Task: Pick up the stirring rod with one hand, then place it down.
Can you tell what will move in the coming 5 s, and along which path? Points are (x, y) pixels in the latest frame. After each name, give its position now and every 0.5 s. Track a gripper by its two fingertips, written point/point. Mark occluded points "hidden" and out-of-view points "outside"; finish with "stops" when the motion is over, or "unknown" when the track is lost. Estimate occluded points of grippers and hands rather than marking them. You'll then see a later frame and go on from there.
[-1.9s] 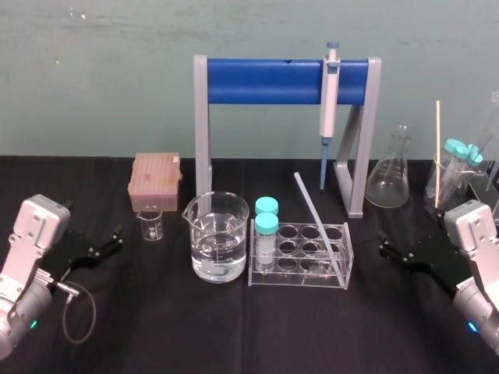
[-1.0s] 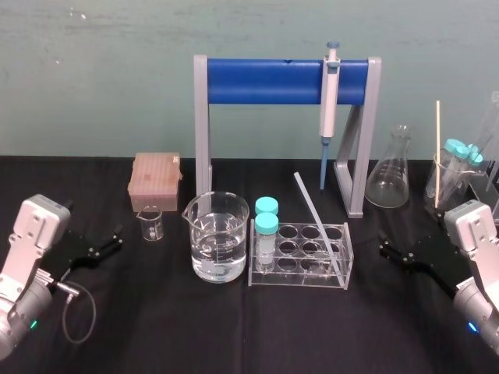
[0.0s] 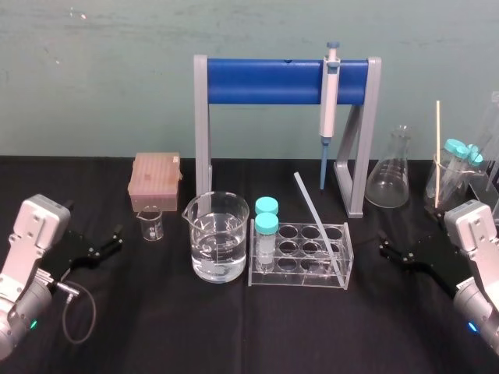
white stirring rod: (320, 229) (320, 229) (320, 229) (320, 229) (320, 229) (320, 229) (320, 229) (320, 229) (322, 227) (325, 215) (337, 157)
robot's right gripper: (379, 233)/(421, 212) (380, 232)/(423, 210) (383, 197)/(429, 175) (337, 181)/(375, 154) (296, 195)/(327, 171) (289, 211)/(319, 192) (290, 210)/(319, 192) (294, 207)/(314, 195) (303, 204)/(309, 200) (306, 203)/(309, 201) (326, 126)/(329, 125)

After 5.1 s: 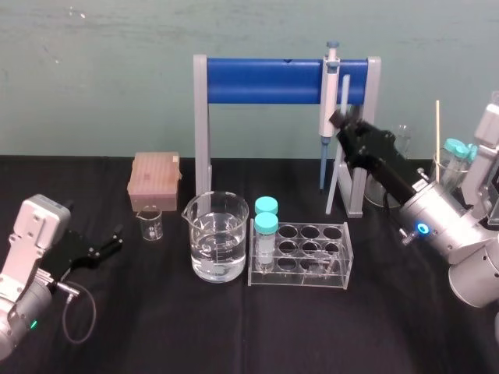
white stirring rod: (339, 145) (355, 149) (359, 165) (359, 164) (359, 163) (359, 163) (359, 163) (359, 163) (359, 163) (358, 163) (353, 167)
robot's right gripper: (336, 112)/(338, 111) (346, 126)/(350, 124) (350, 141)/(354, 139) (350, 140)/(353, 138) (350, 139)/(353, 137) (350, 139)/(353, 137) (350, 139)/(353, 137) (350, 139)/(353, 137) (350, 139)/(353, 137) (350, 139)/(353, 137) (345, 142)/(348, 140)

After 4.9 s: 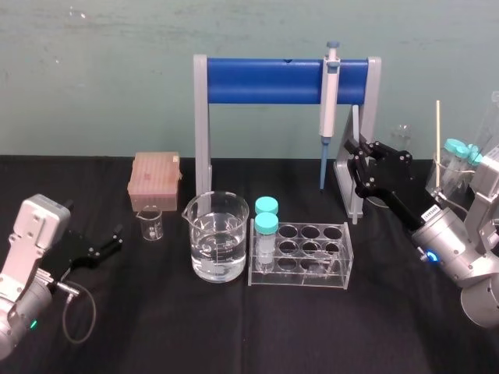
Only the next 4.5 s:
white stirring rod: (356, 164) (345, 176) (335, 188) (327, 200) (324, 212) (326, 220) (325, 223) (324, 227) stops
robot's right gripper: (347, 141)/(350, 139) (337, 148)/(340, 146) (324, 160)/(327, 158) (315, 173)/(317, 171) (310, 190)/(312, 188) (310, 193)/(313, 192) (305, 194)/(314, 188) (298, 198)/(320, 183) (319, 138)/(353, 119) (378, 174)/(416, 168)

